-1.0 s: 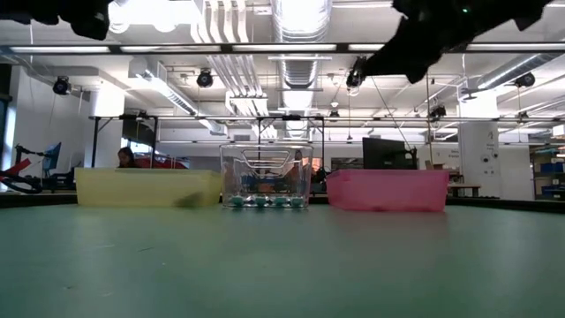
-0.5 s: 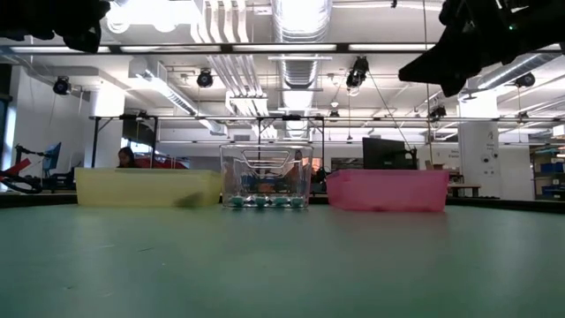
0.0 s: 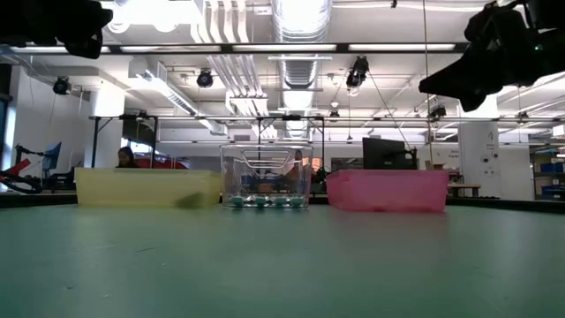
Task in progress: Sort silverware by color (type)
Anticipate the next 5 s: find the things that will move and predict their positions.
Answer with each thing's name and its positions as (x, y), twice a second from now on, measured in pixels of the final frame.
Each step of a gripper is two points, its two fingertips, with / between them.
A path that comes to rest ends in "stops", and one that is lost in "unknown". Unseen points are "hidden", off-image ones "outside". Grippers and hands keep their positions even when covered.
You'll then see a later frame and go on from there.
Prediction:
robot's left gripper: (110, 15)/(101, 10) (115, 33)/(106, 29) (121, 56)/(112, 52) (127, 66)/(121, 62) stops
robot's right gripper: (418, 87)/(417, 89) (431, 88)/(430, 90) (439, 101)/(437, 103) stops

